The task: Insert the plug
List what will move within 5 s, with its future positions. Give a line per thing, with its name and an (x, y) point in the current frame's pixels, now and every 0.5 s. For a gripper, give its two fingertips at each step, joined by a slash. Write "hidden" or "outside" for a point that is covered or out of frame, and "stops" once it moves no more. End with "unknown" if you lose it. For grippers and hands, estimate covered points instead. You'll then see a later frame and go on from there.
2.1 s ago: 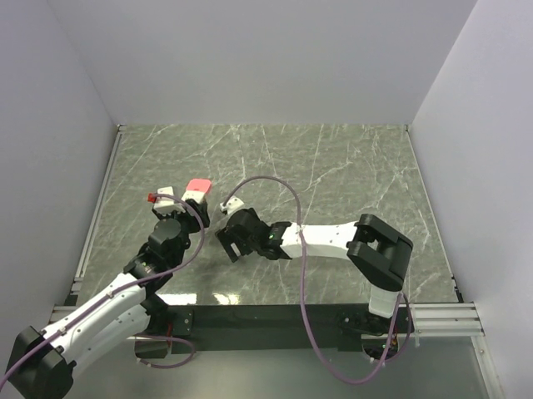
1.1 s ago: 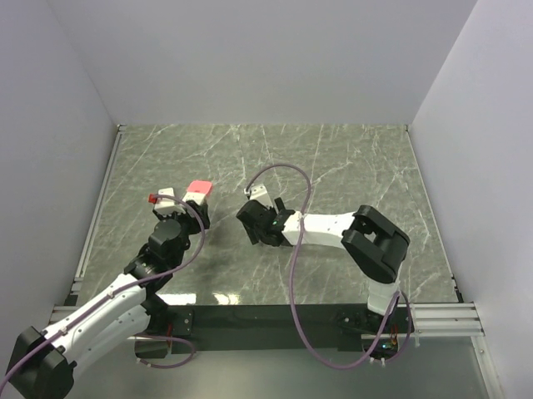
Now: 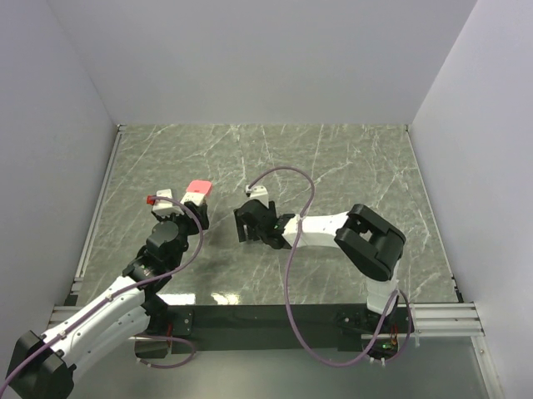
white cube socket with pink and orange plugs: (197, 194) (197, 194) (231, 207) (265, 223) (281, 233) (287, 248) (287, 248) (288, 250) stops
white plug adapter: hidden hidden (274, 228) (285, 241) (290, 249) (298, 254) stops
robot's left gripper: (184, 207)/(204, 204) (186, 206)/(205, 204) (216, 205)/(233, 213) (251, 225)/(260, 244) (273, 223)/(278, 244) (275, 234)/(277, 256) (275, 235)/(277, 257) (275, 237)/(277, 260) stops
robot's right gripper: (242, 230)/(264, 225) (252, 232)/(268, 227) (272, 233)/(286, 225) (286, 241)/(299, 233) (285, 256)/(297, 252) (289, 257)/(302, 255) (290, 255)/(304, 255) (290, 254)/(305, 255) (288, 253)/(303, 254) (288, 255)/(303, 256) (289, 258)/(304, 259)

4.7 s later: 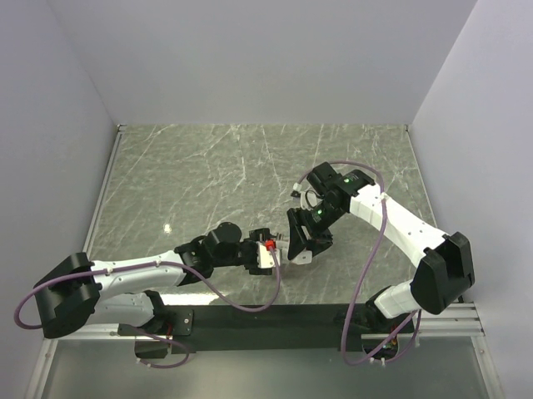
white plug adapter: (301, 254) (300, 251) (300, 251) (299, 249) (299, 249) (294, 249) (294, 246) (298, 242) (297, 243) stops
robot's right gripper: (289, 258)/(304, 259) (289, 257)/(304, 257) (288, 256)/(303, 256) (288, 254)/(303, 255) (287, 253)/(302, 254) (284, 253)/(299, 254) (283, 249)/(298, 251) (287, 245)/(303, 245) (286, 245)/(302, 246) stops

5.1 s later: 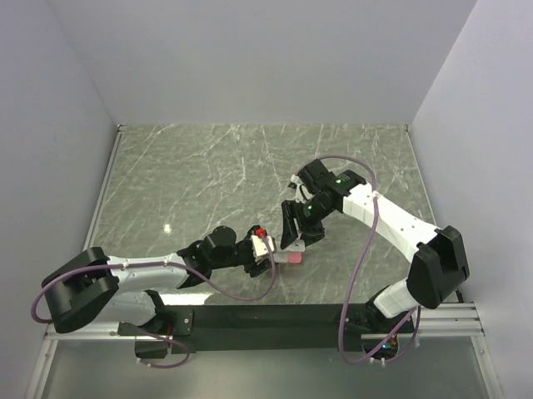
white cube socket with pink and orange plugs: (285, 253) (283, 253) (281, 254) (279, 254) (278, 254) (278, 252) (280, 241) (276, 226) (272, 209) (275, 201) (278, 200)
white plug adapter: (293, 244) (291, 244) (288, 244) (287, 244) (284, 243) (283, 240) (283, 228) (281, 220) stops
robot's left gripper: (272, 242)/(278, 262) (270, 244)/(276, 263) (268, 244)/(274, 263) (266, 243)/(273, 262) (265, 243)/(273, 261) (265, 243)/(272, 261) (267, 231)/(276, 248) (269, 202)/(285, 224) (264, 184)/(283, 208) (250, 185)/(272, 202) (228, 183)/(252, 190)
robot's right gripper: (282, 247)/(298, 247) (279, 247)/(294, 249) (276, 247)/(292, 248) (274, 246)/(289, 247) (270, 245)/(285, 246) (268, 245)/(284, 244) (270, 229)/(287, 228) (270, 219)/(286, 219) (273, 215)/(289, 215) stops

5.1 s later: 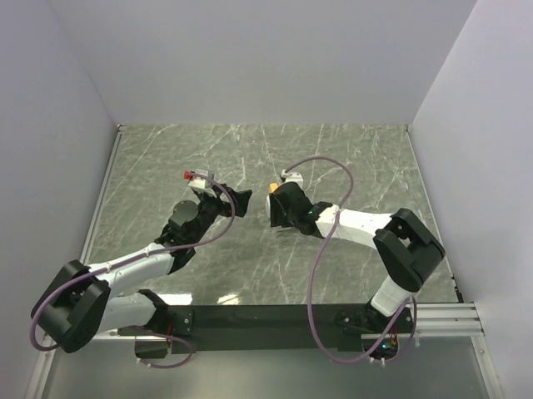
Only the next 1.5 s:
robot's left gripper: (226, 185)/(250, 190) (215, 185)/(241, 186) (191, 185)/(218, 180) (175, 190)/(202, 181)
robot's right gripper: (272, 217)/(289, 215) (268, 200)/(293, 198) (312, 187)/(339, 193) (346, 185)/(372, 198)

